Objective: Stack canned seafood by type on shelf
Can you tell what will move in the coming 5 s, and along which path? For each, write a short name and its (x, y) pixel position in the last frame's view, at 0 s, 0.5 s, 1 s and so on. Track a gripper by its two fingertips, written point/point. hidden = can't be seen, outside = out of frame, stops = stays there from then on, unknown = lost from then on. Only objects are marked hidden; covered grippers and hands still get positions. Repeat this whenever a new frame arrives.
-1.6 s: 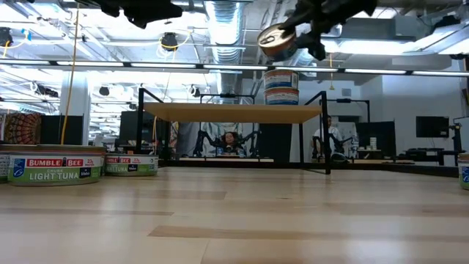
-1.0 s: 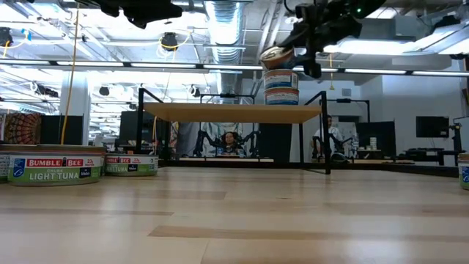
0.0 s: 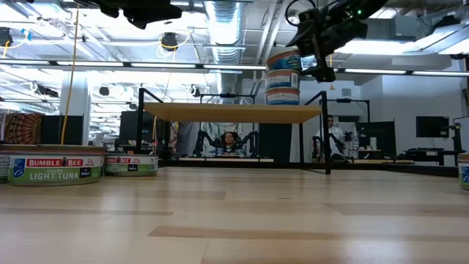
green tuna can: (55, 169) (55, 169) (55, 169) (55, 169) (67, 170) (96, 170) (135, 170) (177, 171) (174, 170) (170, 170) (170, 169)
robot's left gripper: (180, 13)/(171, 2) (180, 13)/(171, 2) (178, 14)/(169, 2) (166, 31)/(154, 18) (104, 108)/(92, 97) (101, 151)/(86, 148) (169, 156)/(155, 161) (216, 121)/(208, 123) (220, 159)/(209, 163) (231, 173)/(221, 177) (232, 140)/(225, 140)
robot's right gripper: (287, 48)/(297, 77) (289, 46)/(301, 73) (305, 41)/(317, 68) (341, 66)/(352, 87) (299, 77)/(304, 96) (283, 78)/(290, 93) (284, 75)/(291, 92) (293, 77)/(298, 93) (296, 70)/(300, 87) stops

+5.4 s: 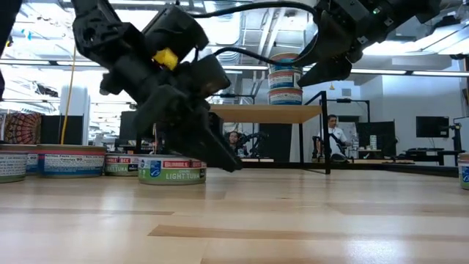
green tuna can: (172, 169) (171, 169) (170, 169) (168, 169) (167, 169) (182, 156) (184, 153) (182, 157) (175, 170) stops
robot's left gripper: (232, 174)/(226, 176) (245, 184)/(239, 186) (249, 114)/(245, 121) (217, 126)/(210, 136) (199, 151)/(191, 153) (213, 167)/(209, 168) (226, 166)/(223, 165) (226, 151)/(223, 149) (212, 137)/(207, 136) (193, 144)/(188, 147) (174, 147)/(165, 155)
robot's right gripper: (294, 66)/(298, 85) (295, 65)/(299, 84) (294, 64)/(298, 83) (295, 59)/(297, 80) (293, 60)/(297, 80) (294, 60)/(297, 80) (293, 57)/(296, 78) (306, 46)/(306, 70) (334, 27)/(330, 56) (331, 25)/(329, 54) (325, 20)/(323, 50)

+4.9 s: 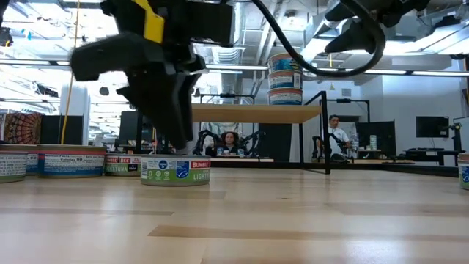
green tuna can: (175, 170) (179, 169) (186, 163) (195, 151) (234, 149) (254, 149) (243, 149) (227, 77) (215, 71) (214, 87) (215, 96)
robot's left gripper: (182, 139)/(175, 144) (165, 161)/(159, 170) (153, 171)/(153, 172) (143, 163)/(143, 163) (221, 82)/(222, 74) (271, 106)/(272, 96) (253, 148)/(248, 152) (235, 78)/(233, 73) (216, 70)/(220, 64) (212, 89)/(217, 82) (210, 99)/(217, 90)
robot's right gripper: (327, 22)/(325, 51) (321, 14)/(319, 46) (314, 17)/(315, 48) (313, 18)/(314, 49) (324, 24)/(322, 55) (344, 29)/(337, 59) (339, 27)/(334, 57) (342, 22)/(335, 54) (340, 19)/(333, 51) (337, 18)/(331, 50) (339, 15)/(332, 48)

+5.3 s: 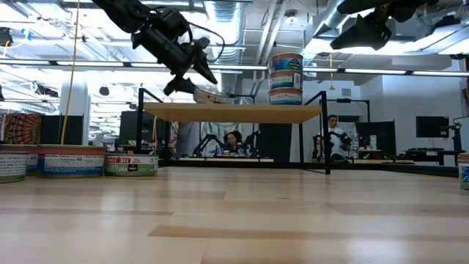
blue and orange seafood can: (71, 161) (71, 161) (71, 161) (73, 160) (81, 156) (90, 151) (96, 147) (91, 148) (86, 148) (99, 133) (181, 56)
robot's left gripper: (203, 95)/(214, 83) (196, 54)/(201, 53) (149, 66)/(140, 68) (98, 111)/(78, 123) (77, 145)/(62, 162) (72, 157)/(71, 158) (73, 146)/(73, 146) (140, 109)/(125, 111) (111, 134)/(83, 131) (82, 141)/(63, 140) (178, 70)/(172, 61)
robot's right gripper: (339, 14)/(331, 47) (339, 14)/(331, 48) (338, 13)/(331, 47) (337, 14)/(330, 48) (336, 14)/(330, 48) (336, 13)/(329, 47) (335, 12)/(329, 47) (336, 12)/(329, 47) (336, 12)/(329, 46) (336, 12)/(329, 46) (327, 23)/(319, 52)

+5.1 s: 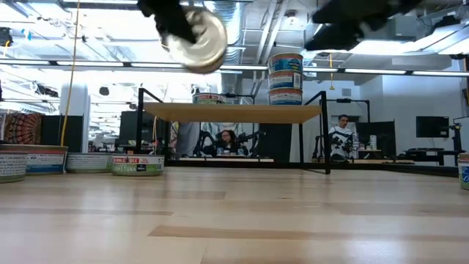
blue and orange seafood can: (198, 40) (231, 15) (249, 0) (247, 3) (276, 11) (291, 25) (291, 33) (288, 39) (286, 44) stops
robot's left gripper: (196, 52)/(193, 42) (235, 13)/(234, 3) (244, 2)/outside (241, 7)/outside outside (216, 21)/(215, 25) (205, 15)/(206, 17) (199, 20)/(201, 26) (198, 25)/(201, 31) (198, 27)/(201, 33) (197, 30)/(200, 36)
robot's right gripper: (309, 22)/(303, 48) (268, 21)/(267, 46) outside/(246, 10) outside/(250, 11) (284, 11)/(283, 23) (290, 27)/(295, 40) (285, 20)/(290, 36) (277, 33)/(281, 49) (282, 37)/(288, 57) (288, 38)/(297, 59) (290, 36)/(299, 57)

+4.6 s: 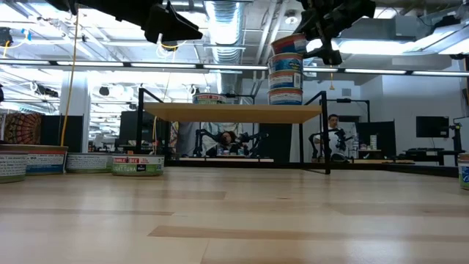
green tuna can: (138, 165) (138, 165) (138, 165) (138, 165) (138, 165) (141, 165) (141, 160) (138, 149) (146, 148) (139, 149) (132, 150)
robot's left gripper: (197, 29)/(200, 36) (197, 30)/(200, 36) (197, 31)/(200, 38) (198, 37)/(196, 41) (162, 92)/(153, 91) (136, 150)/(120, 161) (125, 165)/(124, 166) (109, 164)/(109, 164) (162, 94)/(155, 94) (167, 124)/(139, 121) (142, 144)/(117, 144)
robot's right gripper: (290, 39)/(299, 60) (291, 33)/(300, 54) (296, 36)/(306, 56) (321, 35)/(328, 55) (303, 41)/(301, 61) (275, 17)/(272, 39) (275, 10)/(271, 35) (275, 11)/(271, 36) (293, 56)/(292, 72) (298, 65)/(297, 81) (299, 54)/(297, 72)

